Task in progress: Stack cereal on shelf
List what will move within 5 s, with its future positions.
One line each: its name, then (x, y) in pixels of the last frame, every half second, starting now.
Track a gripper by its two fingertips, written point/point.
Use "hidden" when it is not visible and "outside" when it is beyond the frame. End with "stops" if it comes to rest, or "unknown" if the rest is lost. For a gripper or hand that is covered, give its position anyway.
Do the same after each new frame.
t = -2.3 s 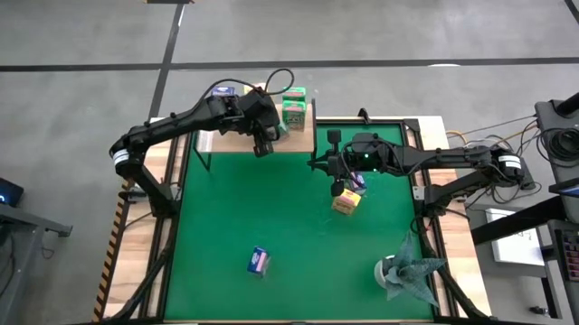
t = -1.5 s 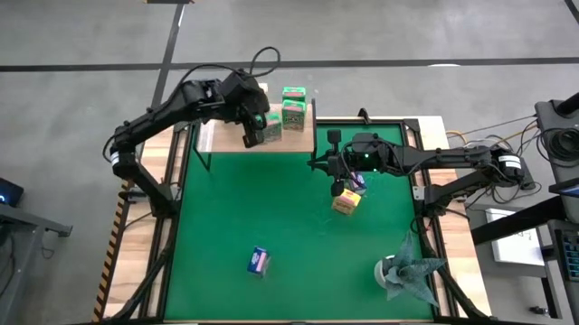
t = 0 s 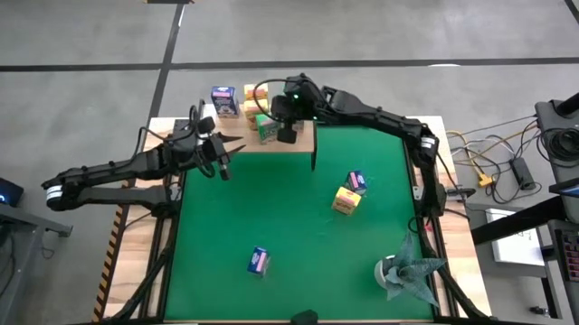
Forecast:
green cereal box: (268, 128) (272, 131) (272, 133) (272, 133) (275, 133) (278, 133) (280, 132) stops
robot's left gripper: (243, 138)/(245, 144) (251, 136)/(253, 142) (256, 131)/(259, 136) (256, 130)/(259, 135) (261, 132)/(263, 136) (265, 133)/(267, 138) stops
robot's right gripper: (272, 112)/(272, 112) (280, 116)/(280, 116) (278, 121)/(278, 121) (280, 117)/(280, 117) (278, 118)/(278, 118) (273, 124)/(273, 124) (273, 126)/(273, 126) (283, 117)/(283, 117) (291, 120)/(291, 120) (289, 116)/(289, 116) (291, 122)/(291, 122)

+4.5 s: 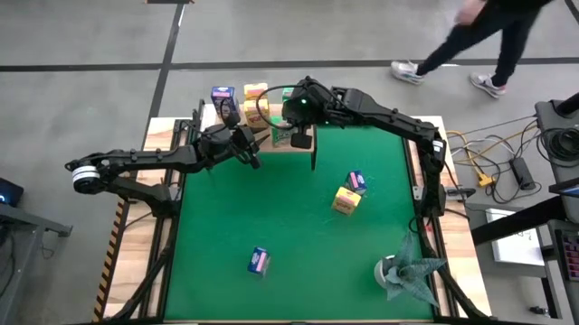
robot's left gripper: (267, 129)/(269, 133) (268, 130)/(270, 135) (273, 131)/(275, 136) (278, 132)/(280, 137) (278, 134)/(281, 139) (279, 132)/(282, 137) (278, 129)/(281, 133) (273, 127)/(275, 132) (254, 127)/(257, 132) (249, 129)/(252, 134) (249, 129)/(252, 134)
robot's right gripper: (289, 116)/(289, 116) (291, 122)/(291, 122) (292, 123)/(292, 123) (296, 117)/(296, 117) (298, 120)/(298, 120) (297, 121)/(297, 121) (286, 125)/(286, 125) (283, 118)/(283, 118) (284, 95)/(284, 95) (279, 104)/(279, 104) (282, 108)/(282, 108)

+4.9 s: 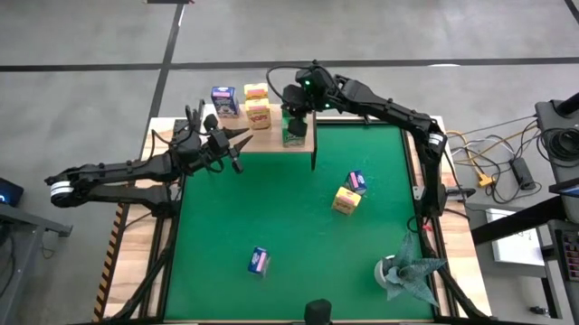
robot's left gripper: (249, 129)/(252, 134) (249, 129)/(252, 134) (249, 129)/(252, 134) (249, 130)/(252, 135) (249, 130)/(252, 135) (249, 130)/(252, 135) (249, 129)/(252, 134) (249, 130)/(252, 135) (249, 130)/(252, 135) (252, 135)/(255, 141) (253, 154)/(255, 161)
robot's right gripper: (282, 107)/(282, 107) (282, 110)/(282, 110) (284, 106)/(284, 106) (303, 113)/(303, 113) (304, 112)/(304, 112) (303, 111)/(303, 111) (288, 89)/(288, 89) (287, 89)/(287, 89) (287, 88)/(287, 88) (290, 109)/(290, 109) (309, 180)/(308, 180)

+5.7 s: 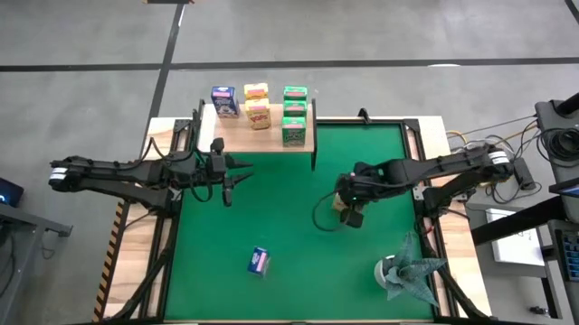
yellow cereal box: (346, 201) (346, 201) (346, 201) (346, 200) (344, 199) (336, 196) (311, 185) (284, 169) (273, 152) (261, 135) (261, 135)
robot's left gripper: (253, 165)/(254, 171) (253, 165)/(254, 171) (253, 165)/(254, 171) (253, 165)/(254, 171) (253, 165)/(255, 171) (242, 157)/(243, 164) (231, 155)/(233, 161) stops
robot's right gripper: (342, 200)/(342, 198) (344, 207)/(349, 192) (341, 202)/(346, 186) (345, 201)/(349, 186) (343, 200)/(345, 190) (337, 196)/(340, 188) (319, 184)/(321, 175) (286, 169)/(286, 159) (266, 147)/(265, 137) (261, 138)/(261, 129) (262, 134)/(261, 125)

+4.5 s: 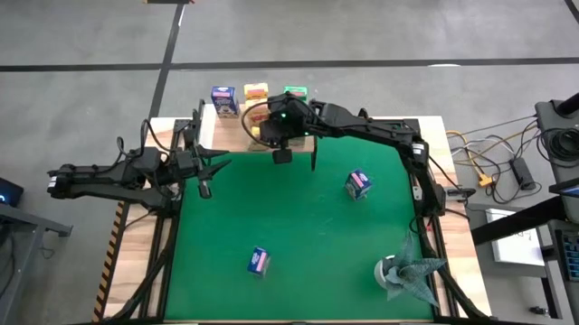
robot's left gripper: (229, 152)/(230, 158) (229, 152)/(230, 158) (229, 152)/(230, 158) (229, 147)/(232, 153) (236, 140)/(236, 141) (241, 134)/(241, 134) (242, 135)/(242, 135) (244, 137)/(244, 137) (245, 134)/(245, 134) (245, 132)/(245, 132) (242, 130)/(242, 130)
robot's right gripper: (261, 138)/(261, 129) (262, 134)/(261, 125) (260, 133)/(260, 120) (263, 133)/(262, 119) (285, 158)/(284, 150) (301, 177)/(300, 177) (303, 180)/(303, 180) stops

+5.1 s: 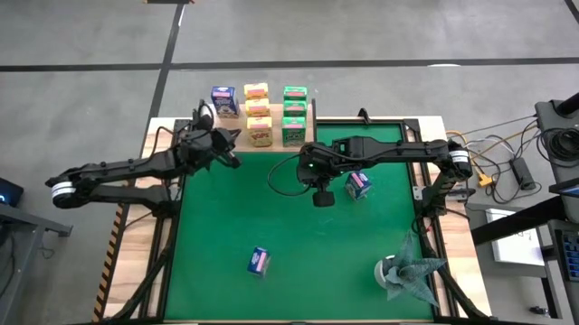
blue cereal box: (357, 185) (357, 185) (357, 185) (357, 185) (357, 185) (353, 183) (343, 176) (333, 170) (318, 170) (301, 173) (290, 174)
robot's left gripper: (241, 130)/(241, 130) (242, 142)/(242, 142) (236, 143)/(236, 143) (236, 143)/(236, 143) (236, 143)/(236, 143) (237, 143)/(237, 143) (236, 143)/(236, 143) (228, 140)/(228, 140) (238, 154)/(238, 154) (254, 154)/(255, 164) (271, 156)/(272, 173)
robot's right gripper: (306, 182)/(306, 181) (322, 170)/(322, 170) (352, 171)/(353, 171) (361, 183)/(371, 174) (352, 185)/(364, 174) (354, 185)/(364, 176) (355, 184)/(362, 178) (344, 175)/(350, 168) (313, 168)/(316, 158) (300, 171)/(302, 161) (295, 174)/(296, 166)

